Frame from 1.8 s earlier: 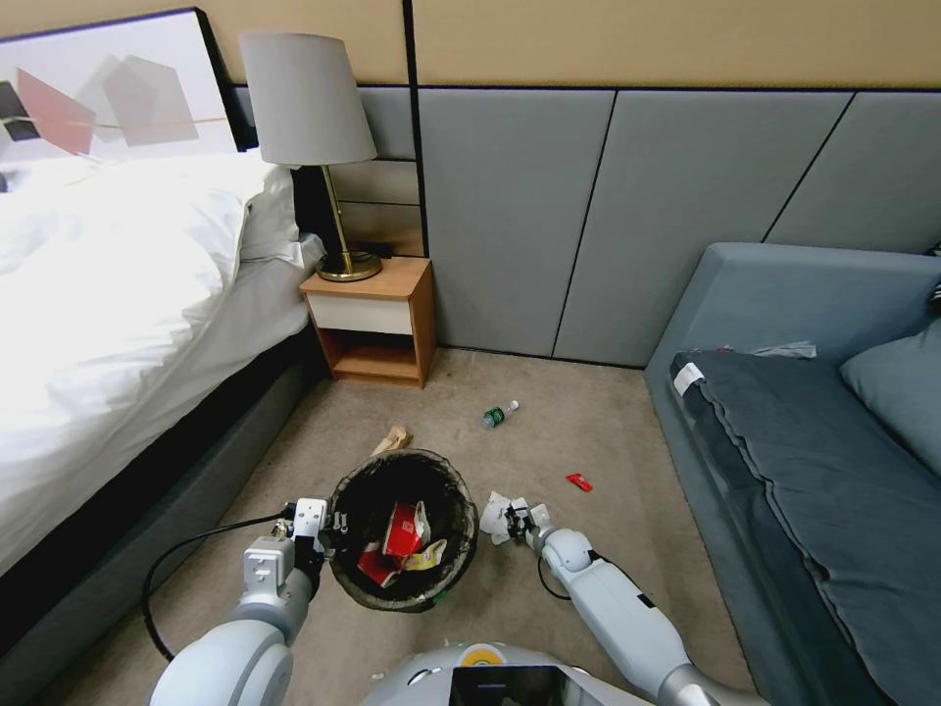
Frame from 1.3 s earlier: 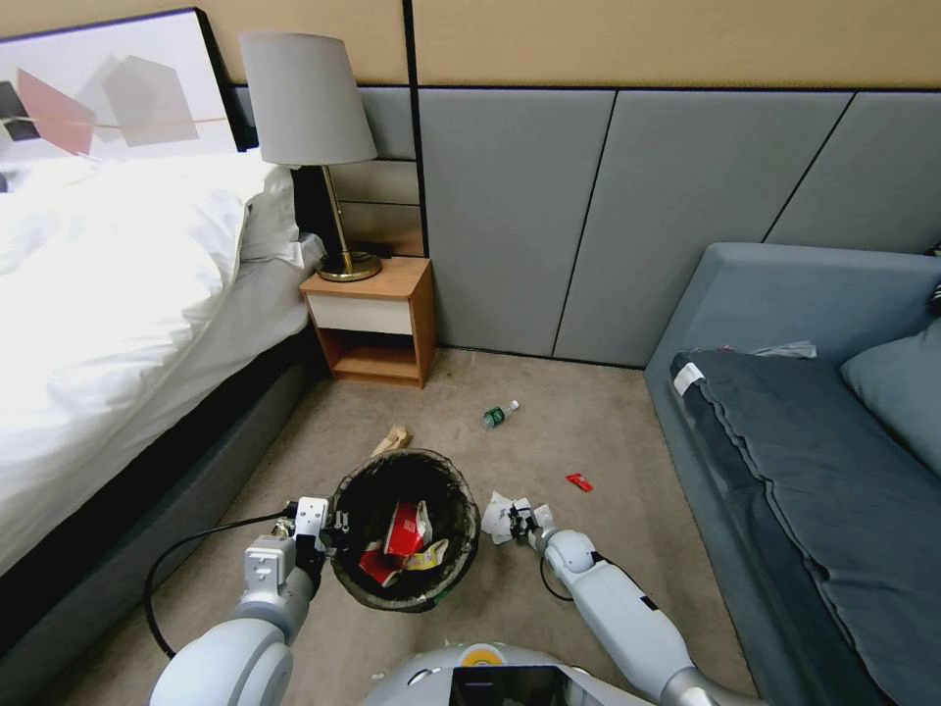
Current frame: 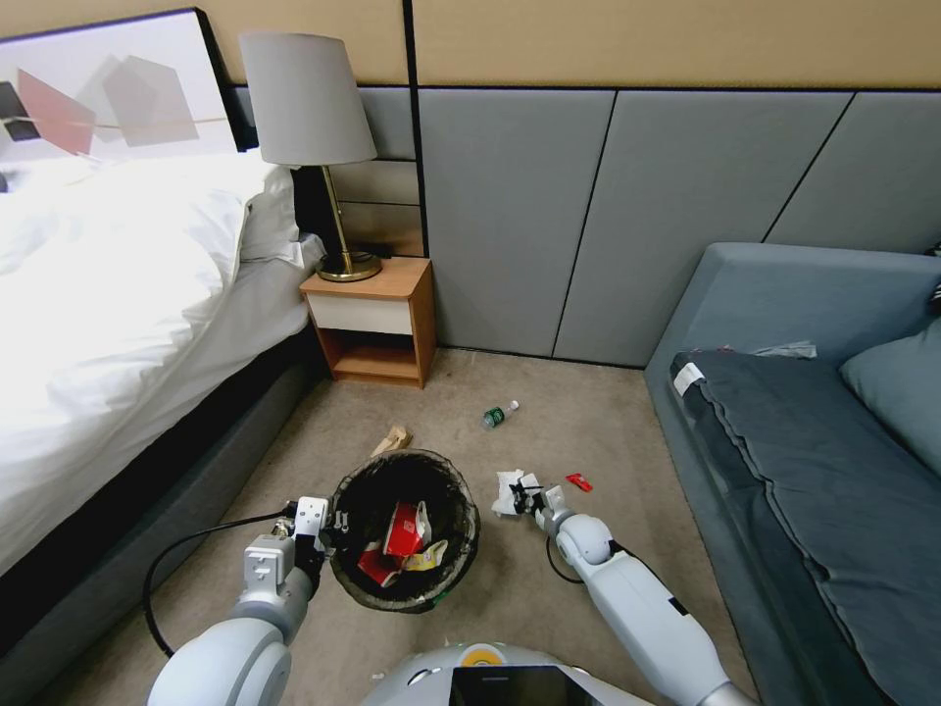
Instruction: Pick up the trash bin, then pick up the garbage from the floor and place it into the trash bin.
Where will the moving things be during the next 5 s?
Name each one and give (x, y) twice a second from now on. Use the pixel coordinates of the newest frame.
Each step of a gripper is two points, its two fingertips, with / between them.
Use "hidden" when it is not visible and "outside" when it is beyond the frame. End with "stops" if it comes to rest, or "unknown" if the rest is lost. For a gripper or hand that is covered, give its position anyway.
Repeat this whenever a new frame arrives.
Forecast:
white crumpled tissue: (513, 493) (516, 465) (514, 427) (513, 391) (501, 364) (479, 351) (444, 371) (430, 411) (421, 454) (414, 489) (411, 502)
robot's left gripper: (348, 496)/(349, 496) (349, 495)/(349, 495) (351, 492)/(352, 492) (357, 491)/(358, 492) (362, 485)/(362, 485) (365, 488)/(366, 489) (367, 491)/(368, 491) (367, 489)/(367, 489) stops
robot's right gripper: (509, 485)/(509, 485) (513, 457)/(512, 457) (517, 421)/(516, 421) (518, 386)/(517, 386) (506, 354)/(506, 354) (484, 337)/(484, 338) (452, 354)/(452, 354) (443, 420)/(442, 421) (420, 469)/(420, 469) (415, 482)/(415, 482) (413, 485)/(413, 485)

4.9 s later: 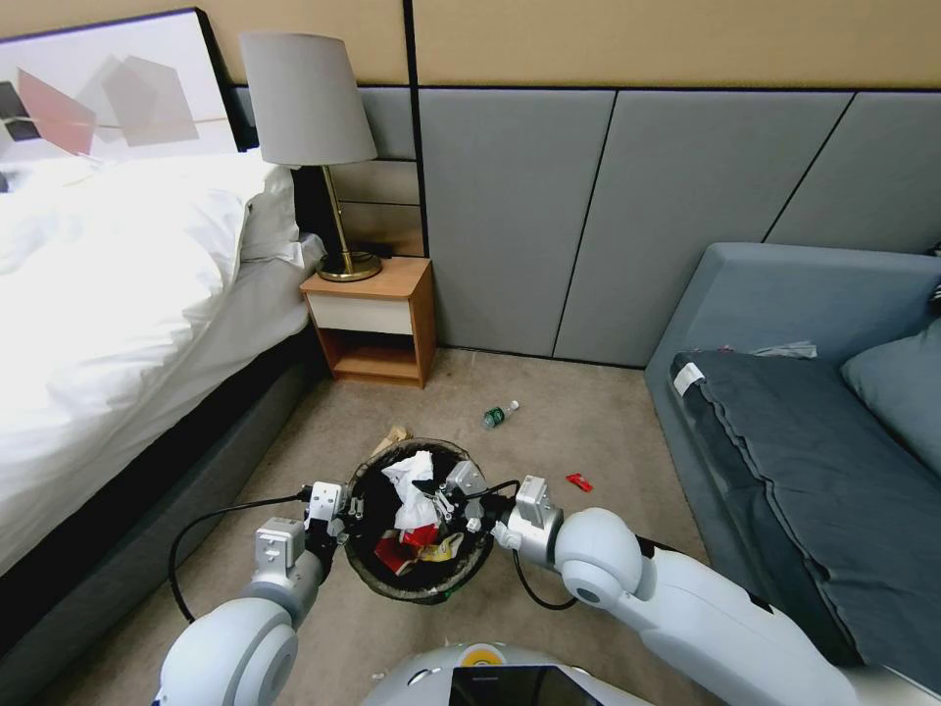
white crumpled tissue: (412, 491) (406, 543) (406, 543) (405, 543) (403, 544) (398, 547) stops
robot's right gripper: (414, 484)/(413, 484) (423, 476)/(409, 492) (438, 465)/(402, 504) (462, 417)/(418, 456) (512, 368)/(462, 394) (583, 355)/(530, 369) (628, 372)/(576, 380) (632, 387)/(583, 393) (611, 444)/(575, 442) (585, 466)/(551, 463) (584, 472)/(551, 471)

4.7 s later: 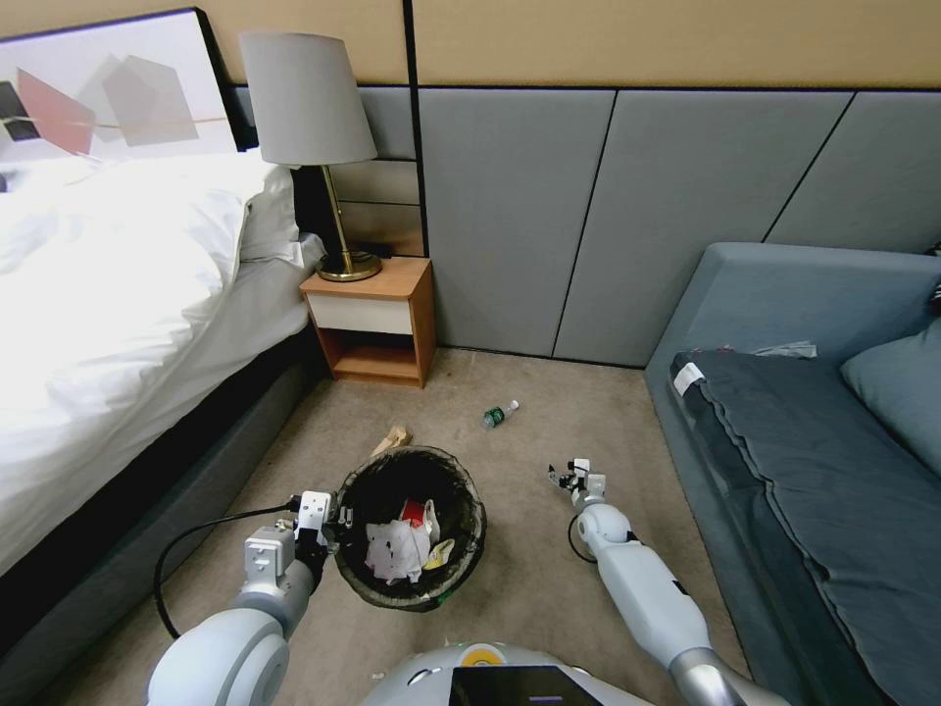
small red wrapper: hidden (579, 481) (579, 481) (579, 481) (579, 481) (579, 481) (579, 481) (579, 480) (579, 480) (583, 460) (586, 409)
robot's right gripper: (582, 470)/(549, 469) (584, 471)/(550, 471) (584, 479)/(552, 475) (589, 478)/(557, 473) (593, 481)/(561, 476) (595, 485)/(563, 480) (592, 484)/(564, 480) (582, 483)/(570, 481) (577, 484)/(577, 484) (576, 473)/(576, 473) (589, 411)/(589, 411)

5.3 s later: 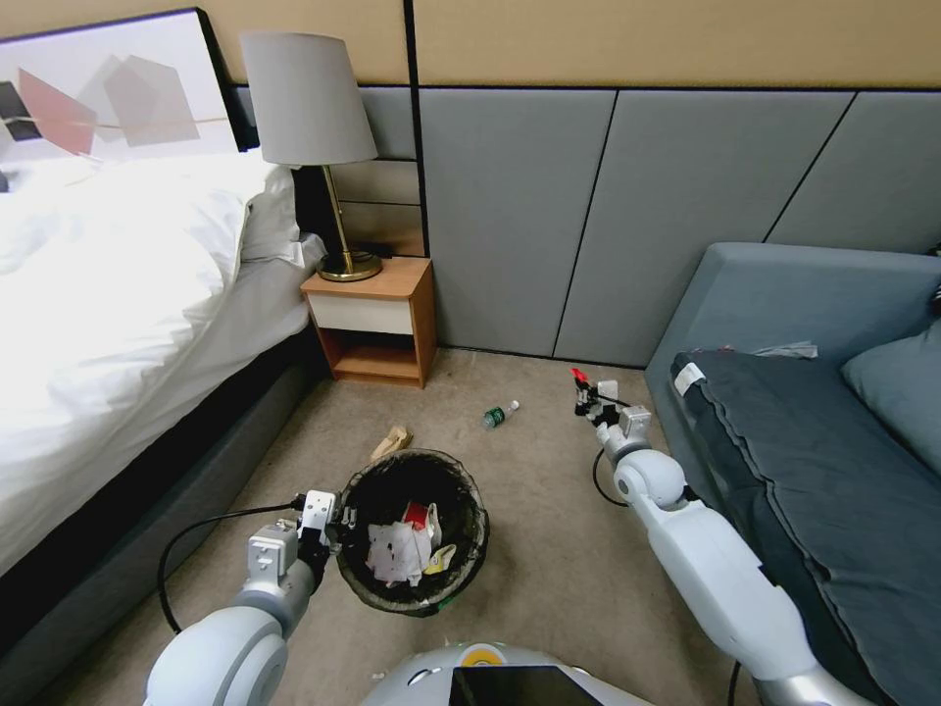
small red wrapper: (581, 377) (515, 366) (460, 409) (425, 452) (416, 478) (419, 494) (421, 508) (416, 513) (412, 521) (407, 516) (404, 513)
robot's right gripper: (571, 377)/(571, 377) (507, 374)/(507, 374) (451, 419)/(451, 419) (417, 467)/(417, 468) (410, 486)/(407, 489) (422, 472)/(396, 500) (441, 454)/(400, 497) (482, 395)/(432, 434) (580, 353)/(522, 371) (634, 394)/(573, 403) (651, 436)/(590, 436)

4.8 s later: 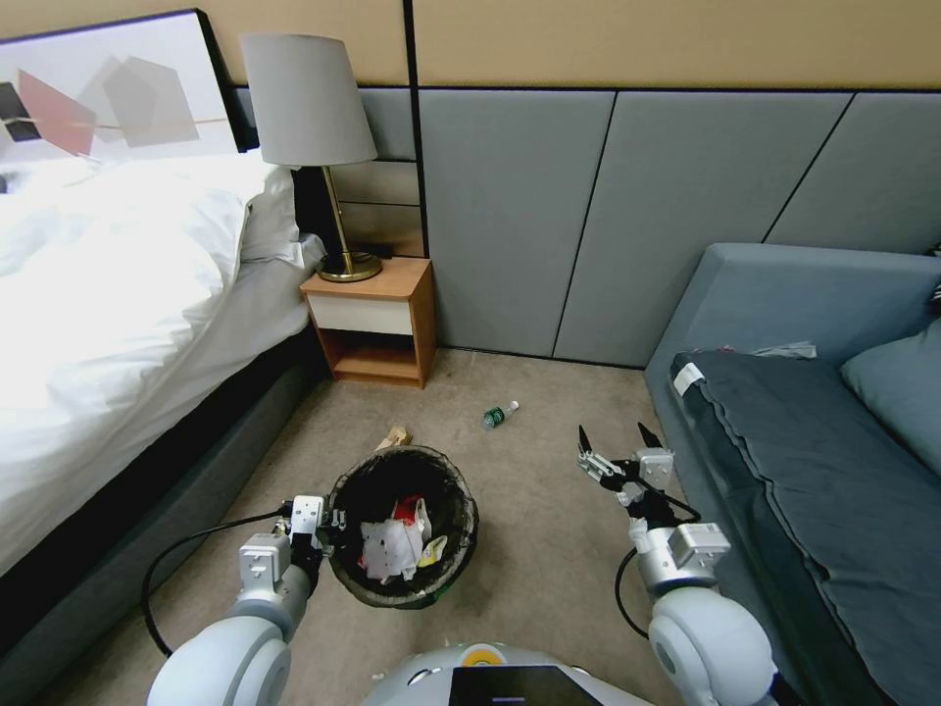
robot's left gripper: (345, 495)/(346, 495) (347, 492)/(347, 492) (350, 491)/(351, 491) (350, 489)/(351, 489) (350, 489)/(351, 489) (350, 490)/(351, 490) (349, 491)/(350, 491) (347, 491)/(348, 491) (347, 492)/(348, 492) (347, 490)/(348, 490) (325, 494)/(326, 494)
robot's right gripper: (638, 427)/(578, 429) (668, 443)/(604, 440) (674, 445)/(609, 440) (669, 447)/(605, 442) (666, 447)/(603, 442) (664, 447)/(601, 443) (658, 449)/(596, 445) (651, 451)/(590, 448) stops

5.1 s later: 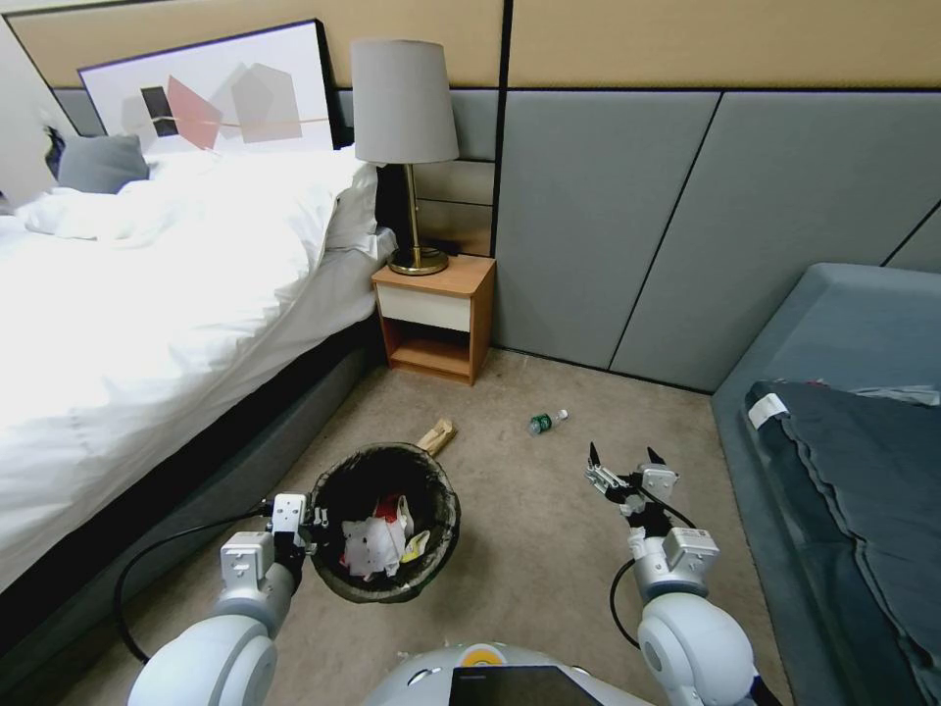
robot's right gripper: (649, 449)/(591, 444) (650, 452)/(592, 447) (651, 452)/(592, 446) (655, 450)/(595, 444) (656, 451)/(596, 445) (660, 451)/(599, 444) (660, 451)/(599, 444) (659, 451)/(599, 445) (658, 452)/(598, 445) (641, 458)/(589, 449) (609, 477)/(568, 463)

